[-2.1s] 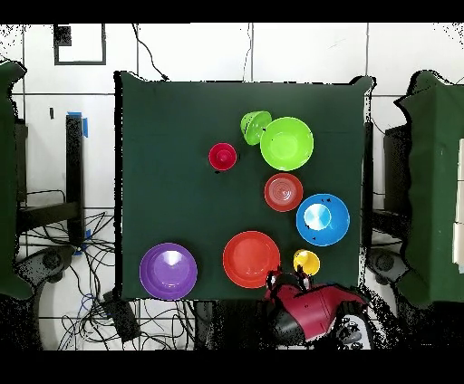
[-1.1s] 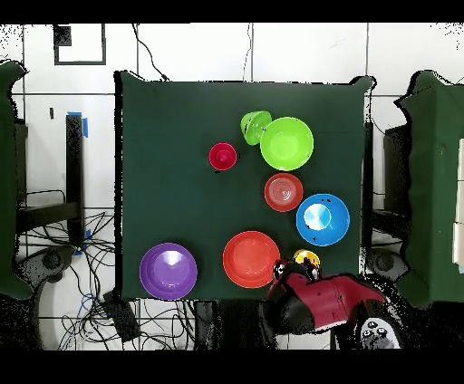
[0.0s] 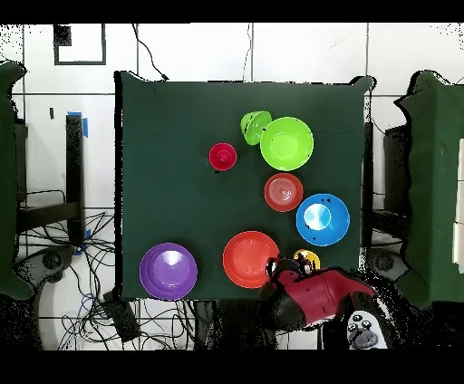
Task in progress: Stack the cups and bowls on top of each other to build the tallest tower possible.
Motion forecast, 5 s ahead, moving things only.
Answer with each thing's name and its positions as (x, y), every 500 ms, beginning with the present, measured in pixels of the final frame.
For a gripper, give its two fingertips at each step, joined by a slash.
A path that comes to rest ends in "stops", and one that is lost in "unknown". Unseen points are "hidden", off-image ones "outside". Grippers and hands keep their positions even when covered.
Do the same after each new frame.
yellow cup: (306, 263) (306, 263) (306, 263) (306, 263) (306, 263) (311, 267) (312, 267) (318, 266) (315, 269) (297, 260) (278, 243)
gripper: (284, 253)/(298, 254) (284, 253)/(298, 254) (284, 256)/(298, 257) (287, 261)/(300, 261) (289, 264)/(302, 264) (298, 268)/(298, 268) (299, 266)/(299, 266) (306, 265)/(306, 265) (300, 266)/(300, 266) (275, 252)/(275, 252) (253, 239)/(253, 239)

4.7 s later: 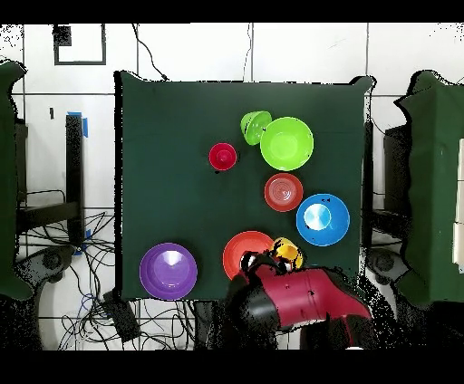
yellow cup: (287, 254) (272, 237) (266, 212) hidden hidden hidden hidden hidden hidden hidden hidden
gripper: (272, 251)/(272, 251) (252, 237)/(252, 237) (256, 206)/(256, 206) (252, 180)/(252, 180) (241, 164)/(241, 164) (228, 153)/(228, 153) (208, 146)/(208, 146) (195, 145)/(195, 145) (202, 151)/(202, 151) (210, 154)/(210, 154) (220, 156)/(220, 156)

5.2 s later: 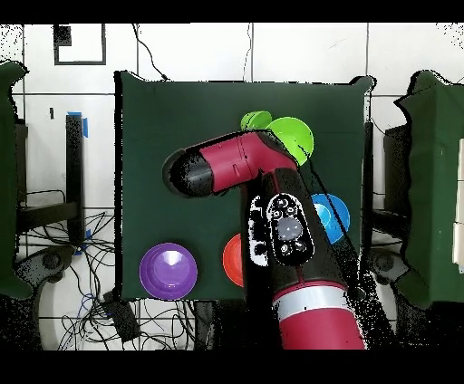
gripper: (221, 158)/(221, 158) (228, 157)/(228, 157) (232, 160)/(232, 160) (234, 164)/(234, 164) (233, 166)/(233, 166) (232, 168)/(232, 168) (231, 170)/(231, 170) (229, 171)/(229, 171) (230, 173)/(230, 173) (227, 177)/(227, 177) (225, 180)/(225, 180)

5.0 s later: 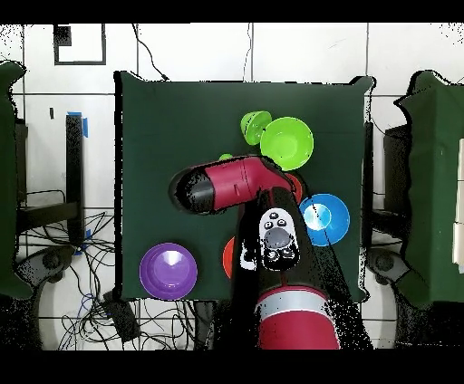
gripper: (225, 180)/(225, 180) (216, 181)/(216, 181) (214, 178)/(214, 178) (220, 171)/(220, 171) (228, 168)/(228, 168) (229, 168)/(229, 168) (227, 163)/(227, 163) (219, 157)/(219, 157) (216, 153)/(216, 153) stops

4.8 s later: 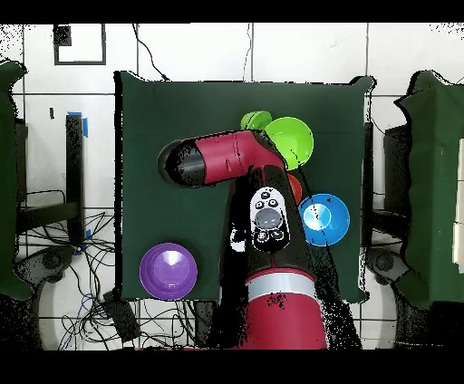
gripper: (216, 152)/(216, 152) (215, 154)/(215, 154) (207, 158)/(220, 161) (208, 159)/(222, 162) (209, 158)/(223, 161) (207, 151)/(221, 155) (203, 137)/(218, 143) (211, 139)/(226, 146) (221, 137)/(236, 144) (228, 139)/(242, 147) (262, 136)/(276, 145)

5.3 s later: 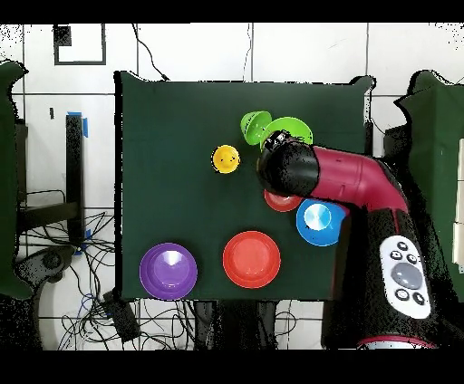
large green bowl: (286, 143) (286, 143) (286, 143) (286, 143) (286, 143) (286, 143) (284, 143) (270, 139) (255, 134) stops
small green bowl: (256, 128) (256, 128) (256, 128) (256, 128) (256, 128) (256, 128) (255, 127) (252, 123) (246, 114) (245, 110) (244, 110)
gripper: (285, 140)/(298, 149) (300, 140)/(313, 150) (287, 129)/(300, 138) (274, 123)/(287, 131) (270, 125)/(283, 133) (273, 131)/(285, 138) (266, 137)/(278, 143) (254, 131)/(266, 137) (245, 118)/(257, 124) (247, 114)/(260, 121) (285, 118)/(297, 128)

